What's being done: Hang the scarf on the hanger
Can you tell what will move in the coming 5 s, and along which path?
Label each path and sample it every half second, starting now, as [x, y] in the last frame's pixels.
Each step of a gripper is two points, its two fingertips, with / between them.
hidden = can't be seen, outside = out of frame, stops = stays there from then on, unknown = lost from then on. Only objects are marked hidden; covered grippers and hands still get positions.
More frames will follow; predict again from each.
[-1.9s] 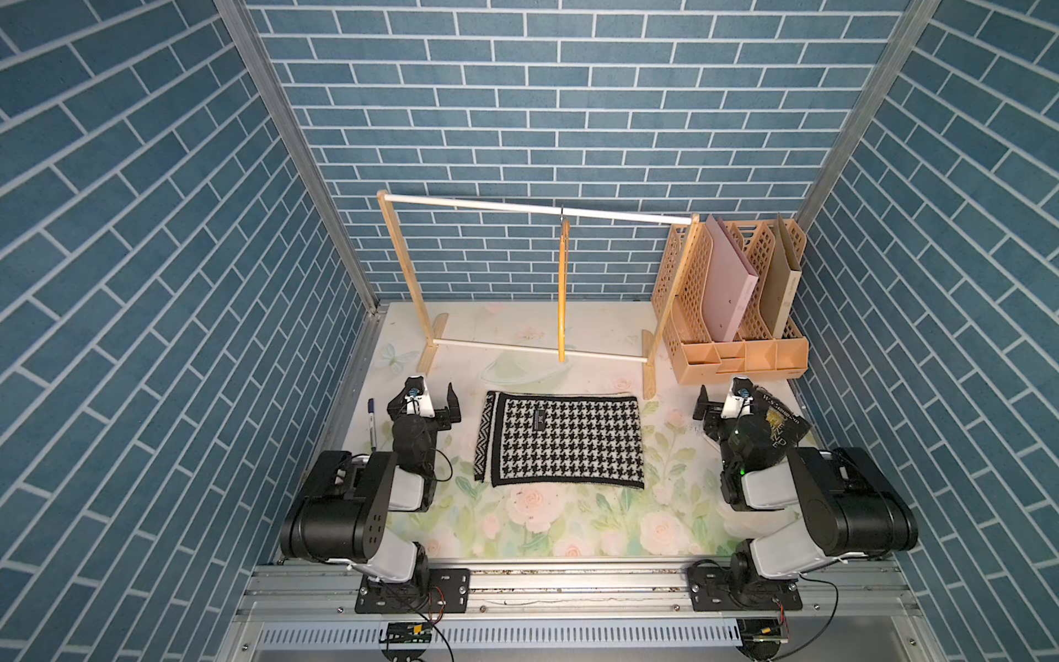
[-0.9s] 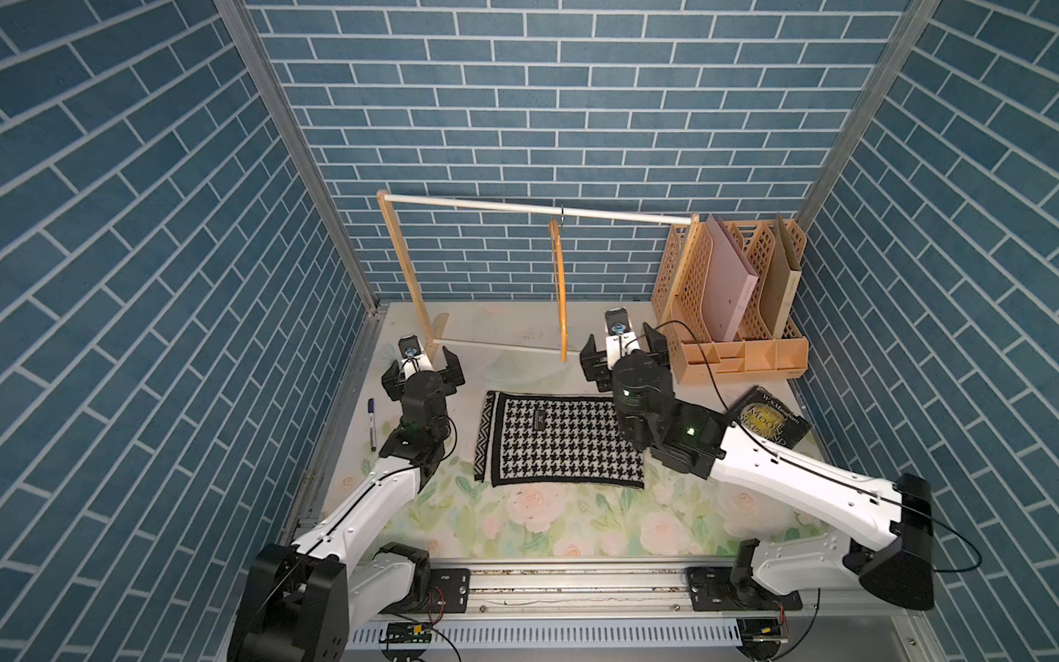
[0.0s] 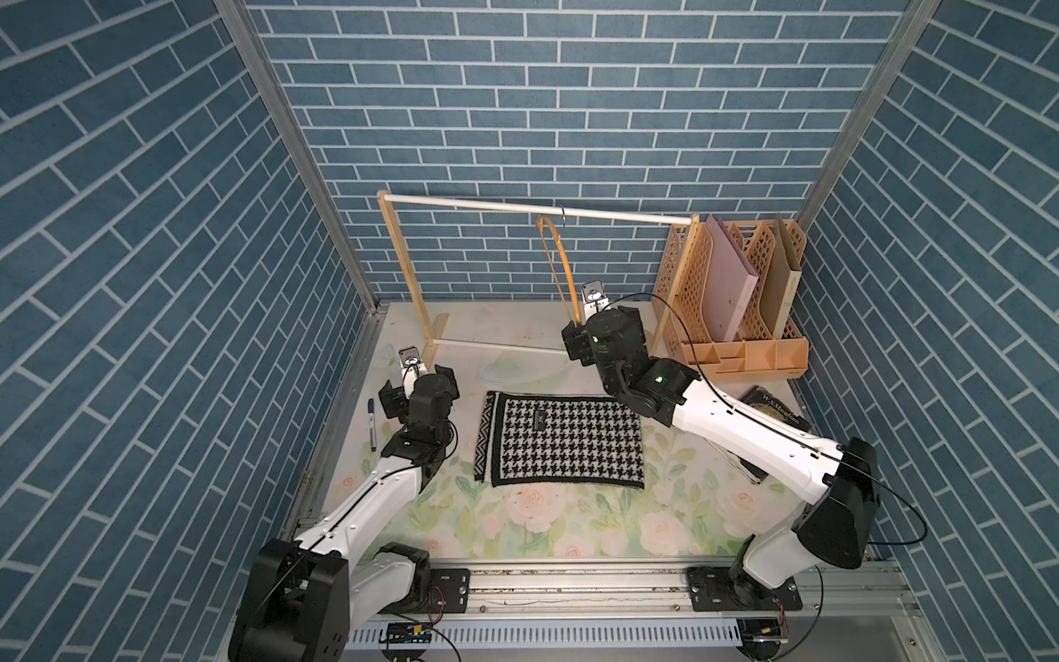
orange wooden hanger: [564, 275] [561, 268] [572, 270] [569, 269] [565, 268] [566, 269] [567, 270] [565, 268] [557, 262] [538, 266] [539, 306]
robot's left gripper: [391, 382]/[436, 368] [390, 383]/[435, 368] [390, 384]/[435, 370] [390, 384]/[435, 370] [389, 385]/[434, 370] [390, 385]/[435, 372] [389, 386]/[434, 372] [389, 387]/[433, 373] [389, 379]/[434, 365] [409, 327]/[457, 311] [483, 325]/[529, 314]
robot's right gripper: [570, 324]/[616, 310] [559, 328]/[601, 313] [562, 330]/[604, 315] [582, 311]/[627, 294] [581, 321]/[621, 301] [578, 329]/[616, 308] [585, 336]/[605, 324] [588, 331]/[593, 328] [583, 327]/[587, 325] [569, 330]/[574, 327] [577, 378]/[581, 375]

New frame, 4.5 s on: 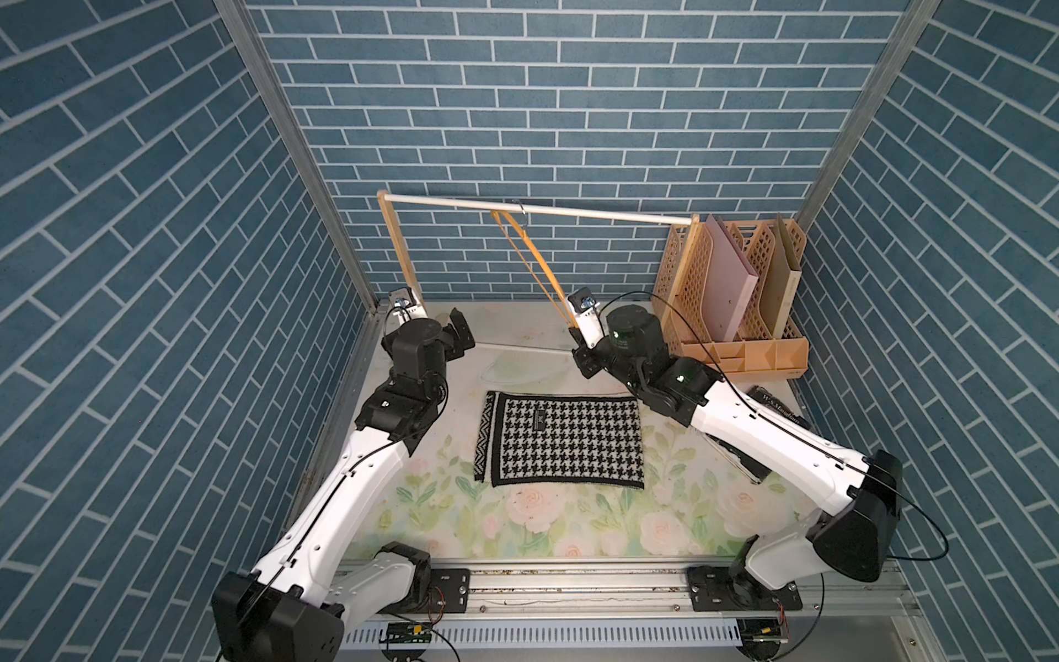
orange wooden hanger: [538, 266] [539, 306] [549, 296] [549, 298] [549, 300] [551, 300] [551, 300] [551, 300] [552, 300] [554, 304] [551, 325]
robot's left gripper: [409, 327]/[457, 311] [483, 325]/[529, 314] [508, 333]/[550, 315] [532, 306]/[567, 288] [534, 303]/[561, 289] [531, 297]/[557, 283] [537, 295]/[557, 284] [535, 290]/[550, 282] [538, 284]/[544, 281] [539, 285]/[541, 284] [540, 294]/[542, 293]
robot's right gripper: [569, 330]/[574, 327] [577, 378]/[581, 375] [573, 370]/[578, 368] [570, 374]/[575, 372] [571, 377]/[576, 375] [570, 377]/[575, 375] [571, 377]/[575, 375] [571, 377]/[576, 375] [571, 377]/[575, 375] [571, 378]/[576, 376] [563, 388]/[606, 369]

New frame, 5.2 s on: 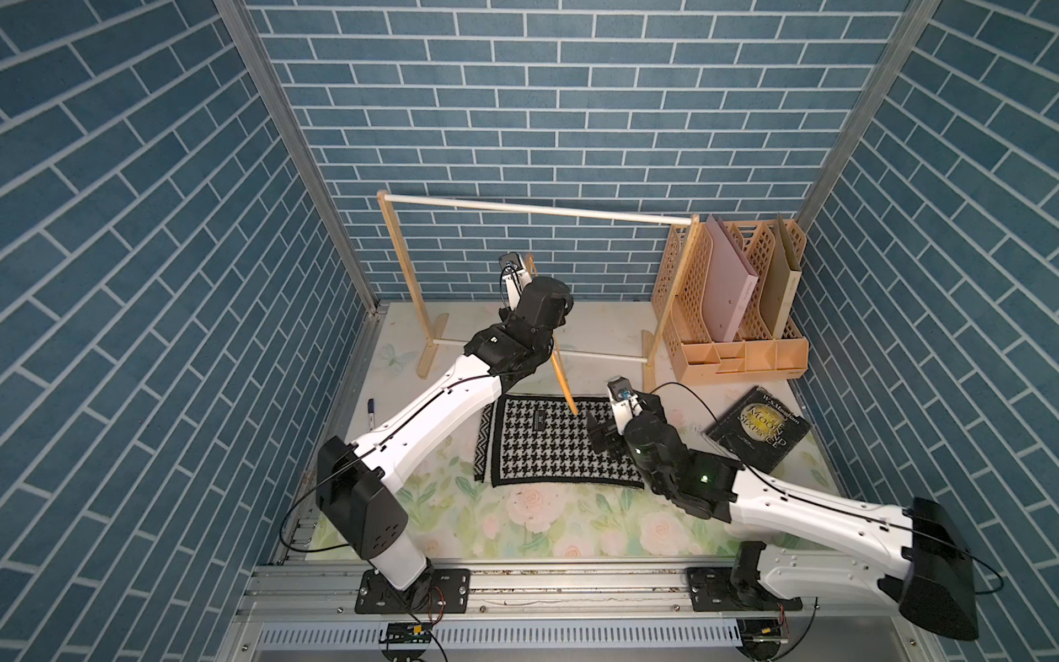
orange wooden hanger: [549, 338] [534, 401] [537, 422] [545, 437] [549, 450] stops
black and white houndstooth scarf: [561, 439] [561, 439] [561, 439] [561, 439] [561, 439] [561, 439] [561, 439] [561, 439] [558, 438] [542, 433] [528, 430]
robot's left gripper: [531, 294]/[533, 293] [525, 343]/[527, 343] [529, 366]/[532, 365] [537, 393]/[539, 392] [541, 407]/[544, 407] stops
robot's right gripper: [587, 414]/[630, 394] [611, 446]/[653, 432] [629, 438]/[671, 431] [639, 444]/[679, 443] [634, 450]/[673, 451] [630, 450]/[669, 451] [624, 455]/[660, 458] [618, 453]/[646, 457] [618, 452]/[619, 453] [568, 434]/[569, 433] [525, 441]/[525, 440]

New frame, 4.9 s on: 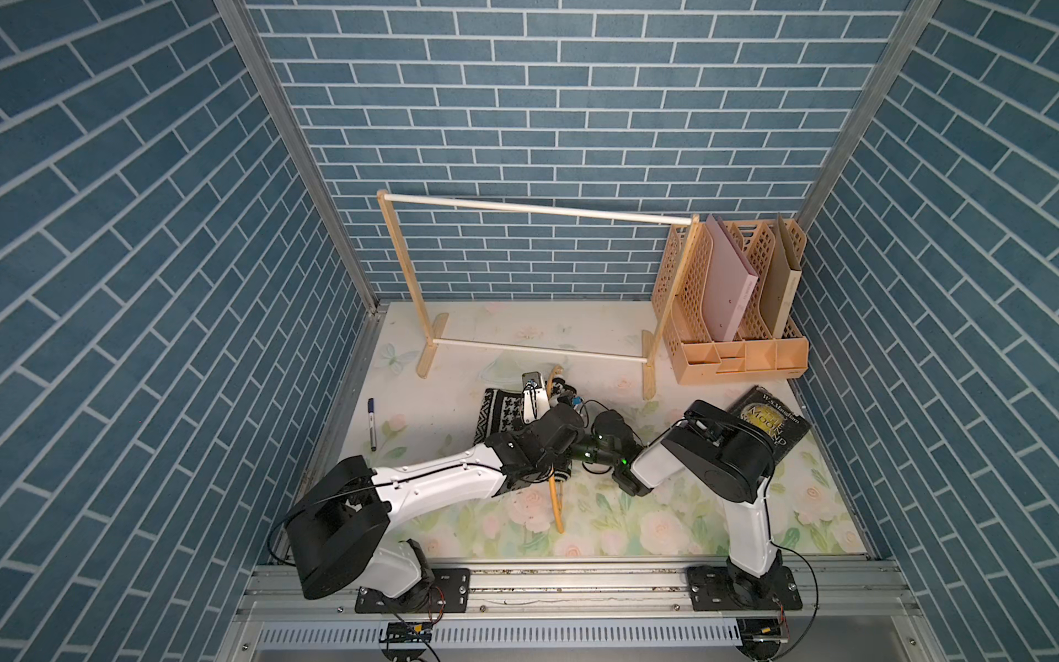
orange wooden hanger: [554, 450] [552, 450] [553, 450] [559, 444] [562, 440] [564, 440] [565, 440] [566, 439] [566, 439] [568, 430] [568, 427]
robot's left gripper: [546, 408]/[549, 407] [547, 407]/[549, 407] [548, 406]/[551, 406] [555, 398]/[558, 398] [559, 397]/[561, 397] [562, 397]/[564, 397] [562, 397]/[565, 397] [563, 397]/[565, 396] [563, 396]/[565, 396] [547, 400]/[590, 397] [553, 380]/[600, 380]
robot's right gripper: [527, 440]/[527, 439] [530, 456]/[539, 444] [554, 466]/[566, 452] [586, 478]/[604, 462] [558, 499]/[581, 483] [561, 494]/[582, 485] [556, 485]/[575, 479] [561, 481]/[572, 478] stops

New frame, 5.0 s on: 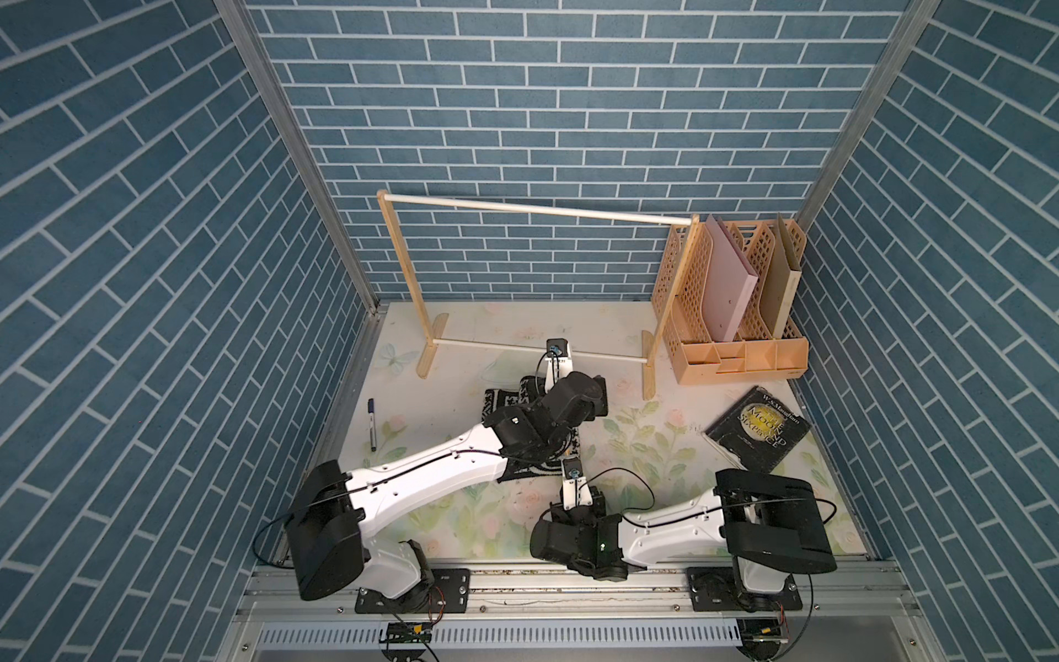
orange wooden hanger: [568, 427] [568, 420] [569, 420] [569, 420] [571, 420] [591, 389] [599, 348] [607, 338] stops
black and white houndstooth scarf: [529, 429] [531, 429] [531, 429] [531, 429] [533, 429] [551, 412] [568, 353] [571, 345] [571, 347] stops
robot's left gripper: [553, 380]/[600, 380] [491, 407]/[533, 397] [512, 413]/[549, 404] [520, 417]/[551, 409] [534, 415]/[536, 415] [550, 363]/[552, 362] [552, 316]/[554, 315] [545, 319]/[547, 318] [542, 317]/[545, 317] [539, 315]/[542, 315] [535, 323]/[537, 323]
robot's right gripper: [567, 477]/[571, 476] [570, 478]/[575, 477] [571, 477]/[576, 477] [572, 477]/[576, 477] [573, 477]/[578, 476] [594, 449]/[599, 449] [602, 413]/[607, 412] [617, 399]/[622, 398] stops

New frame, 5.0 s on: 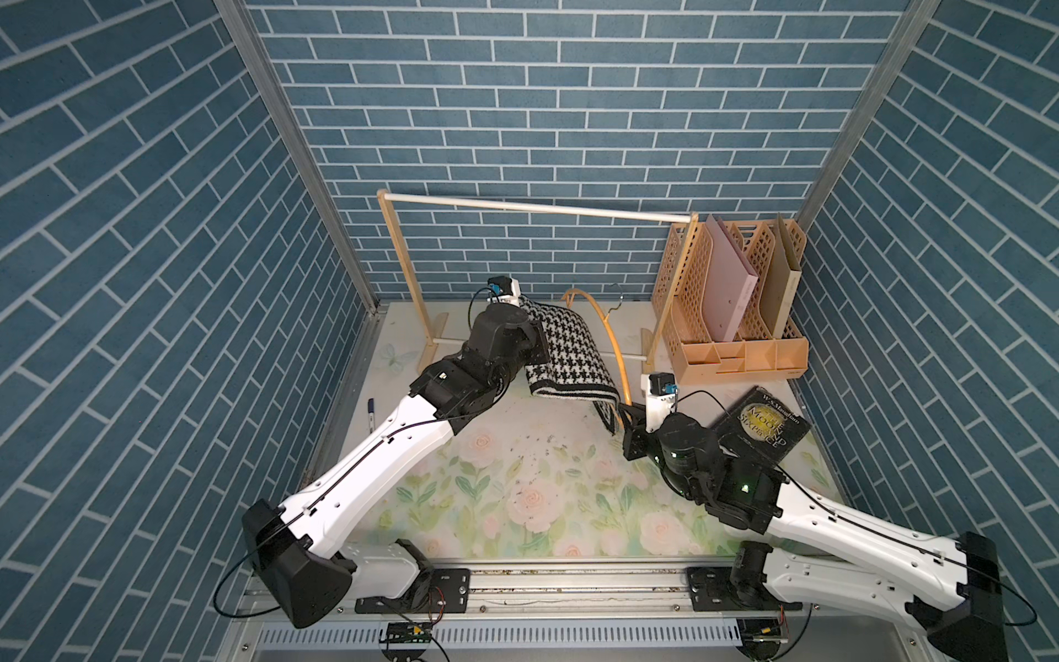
orange wooden hanger: [609, 344] [608, 343] [611, 334] [612, 329] [607, 323] [607, 324] [608, 319] [606, 309] [561, 268] [553, 266] [543, 263]
black and white houndstooth scarf: [569, 356] [571, 357] [572, 364] [572, 365] [573, 365] [585, 364] [600, 358] [594, 353] [538, 313] [546, 308] [531, 305]
robot's left gripper: [535, 325]/[537, 325] [535, 330]/[537, 330] [530, 355]/[533, 355] [528, 368]/[530, 367] [536, 377]/[538, 377] [535, 380]/[548, 377] [526, 388]/[562, 378] [496, 373]/[534, 362] [440, 372]/[485, 355] [435, 376]/[481, 359] [431, 375]/[479, 358]
robot's right gripper: [620, 405]/[625, 404] [617, 403]/[621, 402] [621, 395]/[626, 394] [625, 392]/[630, 391] [620, 385]/[624, 384] [618, 382]/[623, 381] [619, 380]/[624, 379] [613, 372]/[618, 371] [574, 329]/[579, 328] [560, 314]/[564, 313] [552, 312]/[557, 310]

